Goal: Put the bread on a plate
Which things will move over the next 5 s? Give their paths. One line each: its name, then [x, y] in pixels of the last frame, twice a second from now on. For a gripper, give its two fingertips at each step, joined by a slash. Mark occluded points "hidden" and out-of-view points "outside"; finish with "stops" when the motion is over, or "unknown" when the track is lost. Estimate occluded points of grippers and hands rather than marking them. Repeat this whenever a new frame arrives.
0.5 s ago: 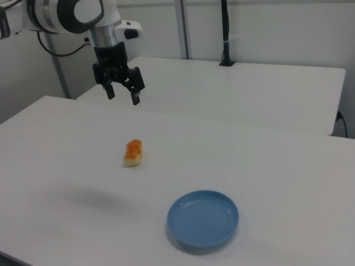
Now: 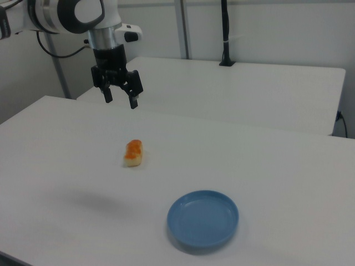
bread roll: [134, 153] [134, 153] [134, 153] [134, 153] [134, 153] [134, 153] [134, 153] [138, 146] [143, 140] [147, 133] [169, 145]
gripper: [135, 108]/[112, 103] [135, 109]/[111, 105] [139, 114]/[113, 113] [144, 127]/[120, 128] [142, 140]/[119, 142] [142, 150]/[120, 152] [145, 154]/[123, 157] [144, 157]/[129, 159] [142, 155]/[133, 155] [156, 139]/[146, 140] [178, 150]/[166, 151]

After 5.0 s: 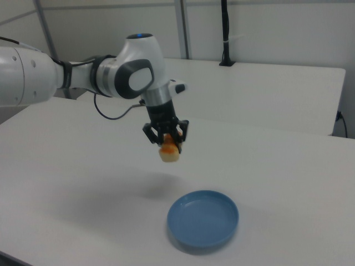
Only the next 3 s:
bread roll: [170, 146] [180, 169] [190, 193] [199, 212] stops
gripper: [179, 152]/[167, 152] [203, 186]/[188, 186] [212, 209]/[195, 209] [217, 208]/[187, 209] [218, 198]/[188, 198] [187, 140]/[161, 136] [140, 116]/[118, 112]

